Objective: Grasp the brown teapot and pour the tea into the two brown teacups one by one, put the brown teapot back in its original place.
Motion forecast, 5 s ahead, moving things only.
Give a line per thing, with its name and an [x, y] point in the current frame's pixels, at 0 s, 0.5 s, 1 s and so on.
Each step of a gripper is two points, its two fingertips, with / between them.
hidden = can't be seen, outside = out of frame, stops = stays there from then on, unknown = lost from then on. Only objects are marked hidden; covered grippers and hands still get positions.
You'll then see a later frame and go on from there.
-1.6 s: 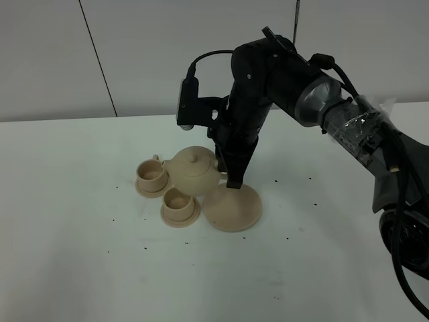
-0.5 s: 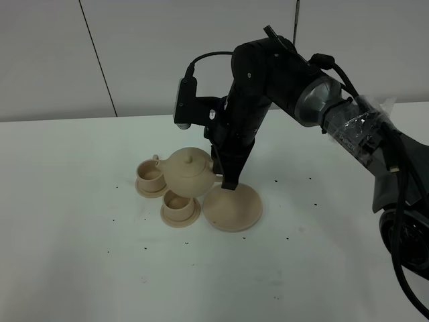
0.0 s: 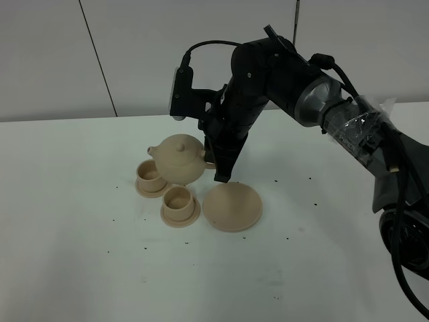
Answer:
brown teapot: [180, 159] [176, 153] [173, 148] [171, 146] [169, 145] [174, 143] [180, 142] [184, 142] [182, 148] [184, 148] [187, 144]
black robot gripper: [211, 168]/[213, 160] [207, 162]/[209, 155] [202, 158]/[205, 151] [200, 156]/[202, 149] [197, 155]/[199, 147] [202, 152]/[204, 145] [208, 150]/[210, 142] [212, 149]/[213, 141] [211, 150]/[212, 143] [213, 149]/[213, 141] [215, 143]/[214, 136]

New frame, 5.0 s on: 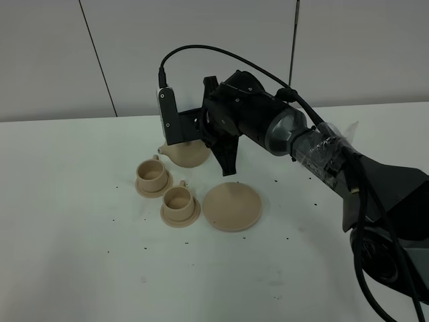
brown teapot: [187, 144] [184, 142] [180, 139] [177, 136] [178, 141] [174, 146] [175, 143] [176, 141] [172, 139] [168, 137] [174, 136]
black robot gripper: [215, 144]/[214, 136] [212, 141]/[211, 134] [208, 138]/[207, 131] [205, 136]/[203, 129] [205, 139]/[204, 133] [201, 143]/[199, 137] [203, 140]/[201, 133] [203, 137]/[201, 131] [199, 136]/[197, 129] [195, 133]/[193, 127] [201, 132]/[199, 125]

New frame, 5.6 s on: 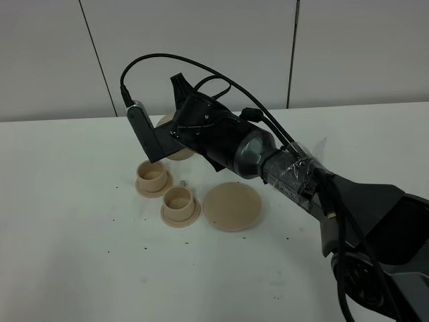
brown teapot: [177, 135] [173, 136] [172, 135] [171, 131] [173, 135] [173, 131] [175, 129] [174, 127] [175, 127] [177, 124] [179, 123]
black robot gripper: [204, 131]/[201, 124] [199, 128]/[196, 122] [198, 126]/[195, 120] [196, 121]/[193, 115] [198, 124]/[195, 118] [197, 119]/[194, 113] [198, 116]/[194, 110] [197, 114]/[194, 109] [197, 113]/[194, 107] [198, 109]/[194, 104] [200, 108]/[196, 103]

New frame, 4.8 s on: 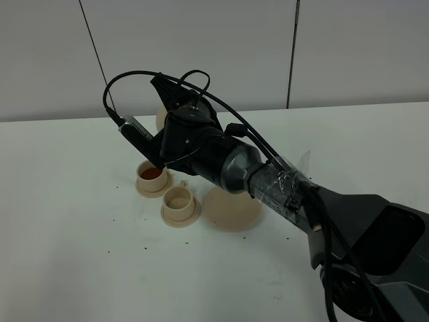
brown teapot: [180, 123] [179, 123] [178, 123] [178, 123] [176, 123] [174, 123] [174, 131] [178, 148] [178, 151] [200, 146] [212, 142]
black robot gripper: [200, 108]/[196, 103] [200, 108]/[196, 103] [199, 108]/[195, 103] [199, 108]/[195, 103] [199, 110]/[195, 105] [198, 113]/[195, 107] [200, 123]/[197, 116] [206, 140]/[204, 134] [210, 146]/[208, 138] [232, 147]/[231, 140] [243, 148]/[244, 140]

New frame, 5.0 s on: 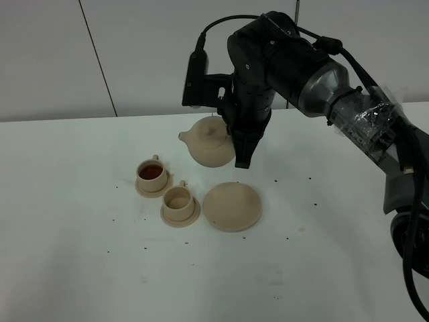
brown teapot: [212, 142] [212, 169] [200, 171] [205, 171] [210, 179] [210, 179] [210, 179] [210, 183] [216, 190] [217, 191] [214, 188]
black robot gripper: [243, 148]/[244, 140] [243, 175]/[244, 167] [231, 179]/[233, 172] [235, 179]/[237, 172] [240, 186]/[241, 179] [240, 186]/[241, 179] [240, 186]/[241, 178] [240, 188]/[240, 180] [244, 191]/[243, 183] [245, 191]/[244, 183] [242, 186]/[241, 179]

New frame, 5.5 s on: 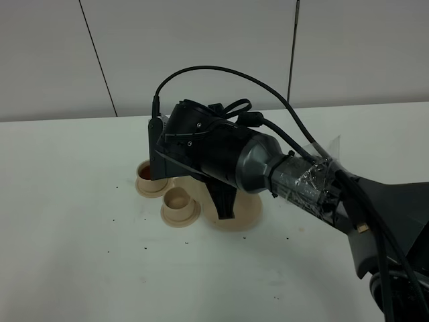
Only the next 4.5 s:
brown teapot: [210, 184] [208, 183] [207, 185] [208, 189] [206, 187] [206, 184] [206, 182] [206, 180] stops
black robot gripper: [239, 182]/[237, 175] [236, 180]/[235, 173] [234, 179]/[232, 172] [234, 180]/[231, 173] [232, 176]/[230, 169] [232, 171]/[229, 165] [232, 168]/[229, 162] [233, 165]/[229, 159] [230, 163]/[227, 157] [229, 162]/[226, 156]

